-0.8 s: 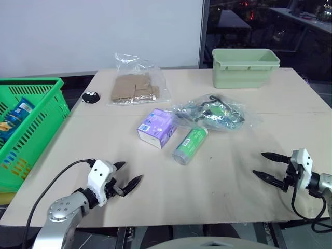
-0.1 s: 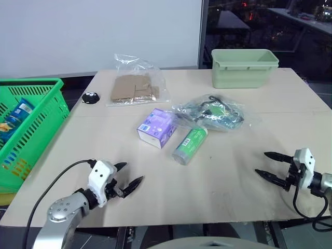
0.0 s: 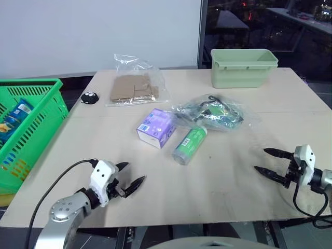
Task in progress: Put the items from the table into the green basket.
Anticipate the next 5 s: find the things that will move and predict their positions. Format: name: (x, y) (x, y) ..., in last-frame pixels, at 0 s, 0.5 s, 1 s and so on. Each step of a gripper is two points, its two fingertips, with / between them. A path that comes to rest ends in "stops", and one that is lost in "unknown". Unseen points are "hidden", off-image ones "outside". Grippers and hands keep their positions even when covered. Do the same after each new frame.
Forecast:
clear plastic bag of cables and parts: (212, 113) (212, 112) (212, 112) (221, 104) (264, 103) (305, 120) (300, 122) (305, 123) (308, 125) (308, 125) hidden
green cylindrical canister: (190, 145) (190, 146) (191, 144) (194, 145) (194, 146) (182, 146) (176, 146) (180, 145) (181, 145) (163, 101) (69, 66)
purple tissue pack: (157, 128) (156, 128) (158, 127) (161, 127) (157, 127) (145, 131) (137, 133) (140, 131) (143, 131) (142, 131) (155, 128)
left gripper: (129, 163)/(146, 176) (134, 149)/(149, 165) (133, 139)/(148, 159) (136, 127)/(151, 148) (153, 110)/(167, 132) (169, 105)/(182, 126) (170, 122)/(183, 140) (167, 144)/(183, 157) (167, 153)/(182, 160) (150, 114)/(165, 119) (59, 85)/(81, 89)
right gripper: (263, 149)/(254, 167) (240, 102)/(228, 123) (229, 108)/(223, 119) (233, 106)/(231, 111) (277, 110)/(276, 114) (316, 120)/(316, 125) (296, 121)/(293, 132) (275, 140)/(265, 161) (275, 147)/(270, 171) (265, 123)/(264, 150) (230, 86)/(228, 113)

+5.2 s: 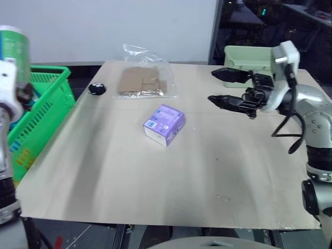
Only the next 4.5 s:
clear plastic bag of cables and parts: hidden hidden hidden (316, 128) (316, 128) (316, 128) (322, 128) hidden hidden (324, 134)
green cylindrical canister: (15, 61) (7, 91) (13, 126) hidden hidden hidden hidden (18, 130) hidden hidden
purple tissue pack: (164, 125) (172, 124) (171, 124) (161, 126) (157, 128) (156, 125) (38, 36) (1, 86) hidden (6, 138)
left gripper: (5, 83)/(31, 86) (2, 89)/(22, 92) (5, 98)/(31, 102) (102, 115)/(123, 120) (141, 123)/(159, 128) (142, 119)/(153, 123) (18, 42)/(33, 44) outside (46, 101)/(72, 108) (90, 107)/(114, 115)
right gripper: (211, 73)/(208, 98) (207, 71)/(200, 94) (210, 71)/(198, 93) (229, 101)/(217, 120) (242, 118)/(229, 136) (242, 116)/(229, 134) (220, 78)/(209, 101) (211, 79)/(202, 102) (220, 90)/(210, 110) (230, 104)/(219, 120)

